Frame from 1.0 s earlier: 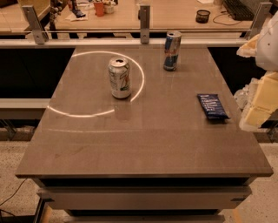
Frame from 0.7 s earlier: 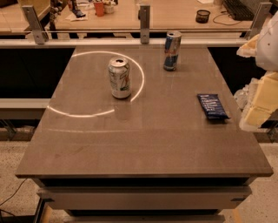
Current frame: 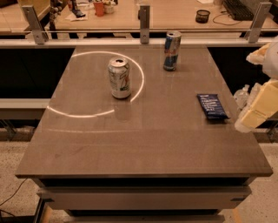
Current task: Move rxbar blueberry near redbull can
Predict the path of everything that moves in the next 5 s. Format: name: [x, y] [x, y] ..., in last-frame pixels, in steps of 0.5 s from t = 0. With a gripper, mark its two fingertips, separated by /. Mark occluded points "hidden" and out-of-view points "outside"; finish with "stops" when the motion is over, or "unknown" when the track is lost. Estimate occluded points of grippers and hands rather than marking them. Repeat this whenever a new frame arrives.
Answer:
dark blue snack bar: [213, 107] [213, 107] [213, 107] [213, 107] [213, 107] [213, 107] [212, 108] [211, 110] [211, 112] [209, 110] [199, 100]
robot gripper: [240, 128]/[248, 59] [230, 129]/[250, 66] [220, 125]/[250, 73] [209, 120]/[241, 81] [200, 118]/[230, 87] [191, 123]/[216, 93] [192, 122]/[212, 97] [194, 118]/[207, 101] [197, 114]/[205, 103] [195, 112]/[204, 100] [185, 102]/[194, 89]

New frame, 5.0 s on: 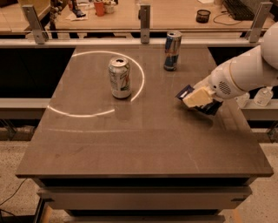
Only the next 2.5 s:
dark blue snack bar: [199, 100] [186, 93] [172, 91] [157, 90] [149, 91] [144, 93]
robot gripper: [185, 102]/[194, 89] [174, 95]/[182, 82] [160, 92]/[168, 80] [147, 90]/[154, 78] [138, 91]/[145, 79] [134, 94]/[140, 81]

